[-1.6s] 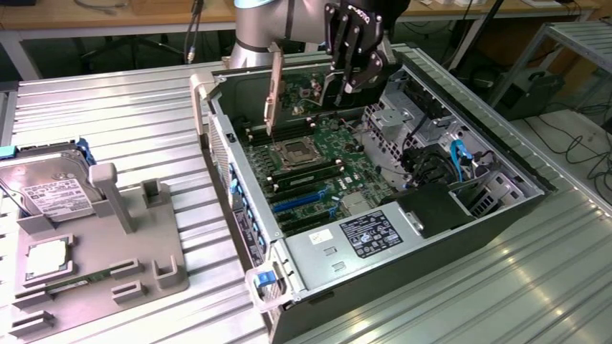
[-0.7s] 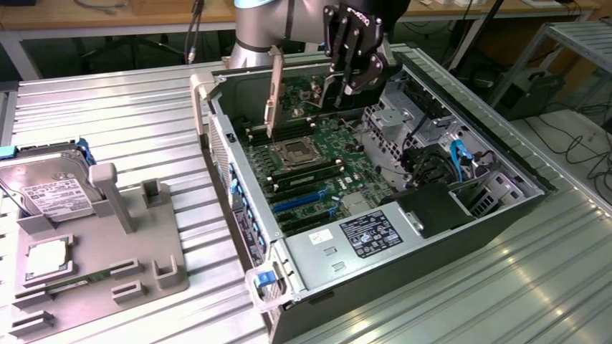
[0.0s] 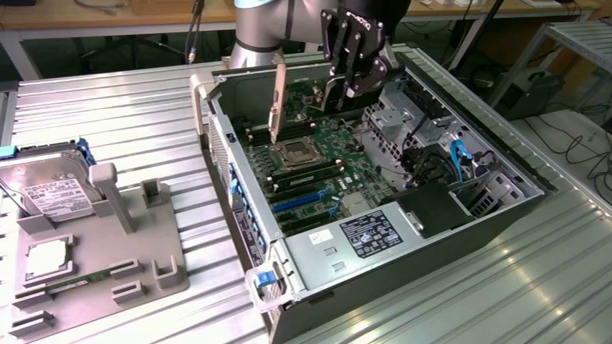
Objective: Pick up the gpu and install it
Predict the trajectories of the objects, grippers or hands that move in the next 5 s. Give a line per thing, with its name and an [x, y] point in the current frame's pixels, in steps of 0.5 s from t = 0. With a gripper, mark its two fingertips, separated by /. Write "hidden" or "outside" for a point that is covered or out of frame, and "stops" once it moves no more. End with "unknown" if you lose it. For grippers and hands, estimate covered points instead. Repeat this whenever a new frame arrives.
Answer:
graphics card with metal bracket: [324, 96] [323, 100] [322, 103] [322, 104] [321, 105] [321, 107] [320, 108] [319, 110] [319, 112] stops
gripper: [336, 100]/[343, 109] [335, 104]/[342, 113] [335, 106]/[342, 114] [335, 107]/[341, 115] [334, 108]/[341, 116] [334, 109]/[341, 118] [334, 111]/[340, 119] [333, 112]/[340, 120] [333, 114]/[339, 122] stops

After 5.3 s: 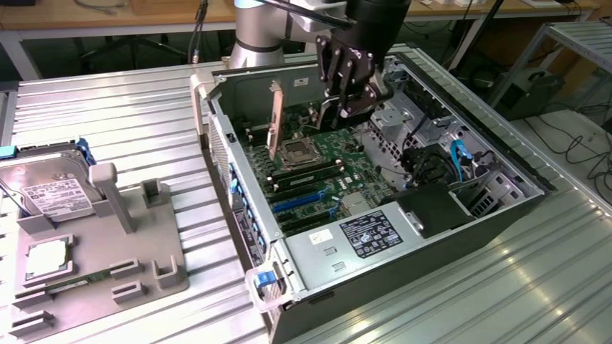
graphics card with metal bracket: [318, 117] [318, 118] [317, 119] [317, 120] [316, 123] [314, 126] [313, 133] [312, 139] [312, 142] stops
gripper: [331, 118]/[338, 127] [331, 119]/[338, 128] [331, 120]/[337, 129] [330, 121]/[337, 130] [330, 122]/[337, 131] [329, 125]/[336, 133] [327, 132]/[333, 140] [325, 139]/[331, 148] stops

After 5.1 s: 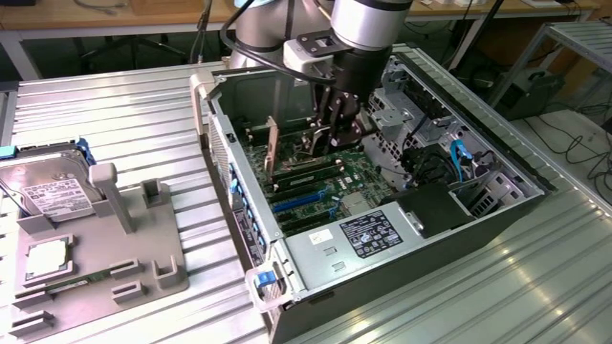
graphics card with metal bracket: [312, 144] [312, 146] [311, 148] [311, 151] [310, 154] [310, 156] [310, 159] [308, 160] [307, 162] [306, 164] [304, 168]
gripper: [324, 144]/[329, 152] [323, 145]/[329, 153] [323, 146]/[328, 154] [322, 148]/[328, 156] [322, 150]/[327, 158] [323, 151]/[328, 160] [321, 156]/[326, 165] [320, 159]/[325, 167] [318, 160]/[322, 168] [319, 163]/[324, 171] [317, 167]/[322, 175]

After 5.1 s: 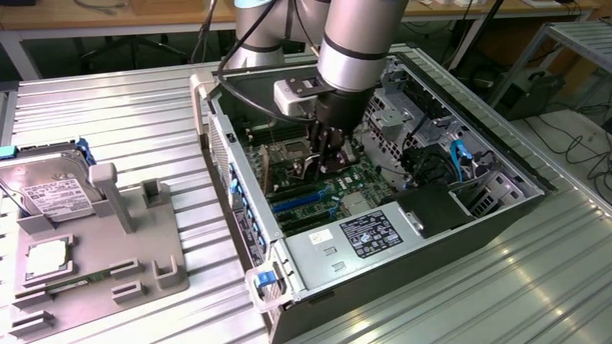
graphics card with metal bracket: [303, 169] [303, 172] [303, 173] [302, 174] [303, 175] [303, 177] [302, 178] [301, 180] [300, 181] stops
gripper: [316, 168]/[321, 176] [314, 173]/[319, 181] [315, 174]/[319, 182] [315, 174]/[319, 182] [315, 175]/[320, 183] [315, 176]/[320, 184] [314, 177]/[319, 185] [312, 179]/[316, 187] [311, 180]/[315, 188] stops

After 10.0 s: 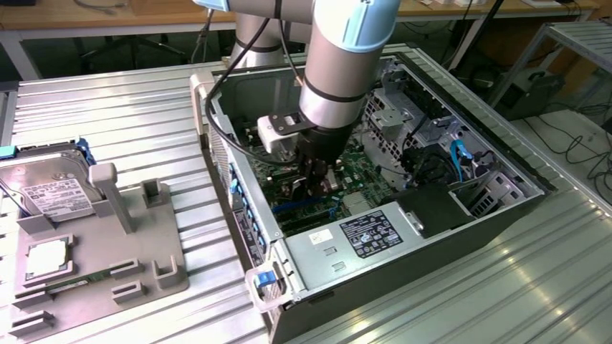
gripper: [303, 189]/[308, 197] [303, 190]/[307, 199] [303, 191]/[307, 199] [302, 191]/[307, 200] [302, 194]/[306, 202] [302, 194]/[306, 202] [301, 192]/[307, 204] [302, 186]/[309, 198] [305, 177]/[311, 190] [306, 174]/[312, 186] [308, 179]/[309, 182]

